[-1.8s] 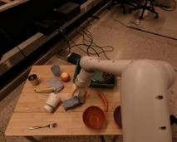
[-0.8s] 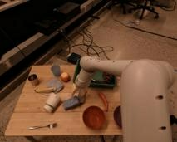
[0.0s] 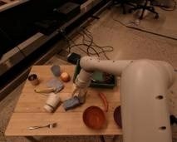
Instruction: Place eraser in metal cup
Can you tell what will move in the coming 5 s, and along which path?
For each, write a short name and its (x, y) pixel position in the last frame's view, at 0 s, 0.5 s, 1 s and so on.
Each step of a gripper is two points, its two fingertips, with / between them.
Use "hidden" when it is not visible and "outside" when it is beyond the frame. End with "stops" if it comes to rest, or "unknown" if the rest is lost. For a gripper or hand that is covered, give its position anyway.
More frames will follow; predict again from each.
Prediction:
robot's right gripper: (71, 95)/(81, 94) (71, 94)/(82, 94) (86, 92)/(97, 94) (95, 91)/(107, 94) (95, 91)/(107, 94) (95, 90)/(107, 94) (92, 84)/(104, 88) (90, 82)/(101, 86) (85, 82)/(97, 85) (79, 82)/(91, 84) (74, 84)/(87, 86)

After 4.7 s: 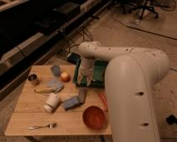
dark gray eraser: (82, 96) (82, 96) (82, 96) (82, 96) (82, 96) (82, 96) (82, 96) (83, 96) (80, 94) (80, 84) (82, 76)
blue sponge: (72, 103) (72, 103) (72, 103) (72, 103) (72, 103) (72, 103) (72, 103) (72, 103) (69, 103) (72, 99) (78, 97)
robot's right gripper: (78, 83)/(88, 85) (73, 84)/(87, 86) (71, 88)/(85, 89) (72, 91)/(86, 92) (74, 93)/(88, 94) (76, 92)/(89, 93) (78, 90)/(90, 91) (80, 90)/(84, 91) (80, 90)/(82, 90) (83, 80)/(84, 81) (84, 72)/(85, 72)

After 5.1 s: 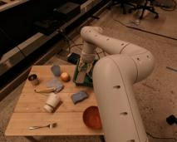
dark gray eraser: (82, 75) (84, 78) (86, 80) (92, 84) (95, 85) (95, 85) (94, 84) (87, 71) (80, 66) (69, 67) (62, 69)
robot's right gripper: (84, 71)/(85, 72) (84, 72)/(85, 72) (89, 75)/(90, 75) (98, 79)/(99, 79) (98, 79)/(99, 79) (98, 79)/(99, 79) (97, 78)/(98, 78) (89, 66)/(90, 66) (81, 60)/(82, 60) (64, 60)/(65, 60) (60, 61)/(61, 60)

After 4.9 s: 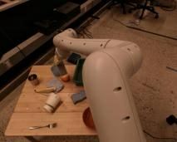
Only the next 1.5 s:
dark gray eraser: (62, 69) (61, 69) (59, 66) (50, 60)
robot's right gripper: (60, 61)/(61, 60) (60, 61)/(61, 60) (57, 58)/(58, 58) (47, 52)/(48, 52)

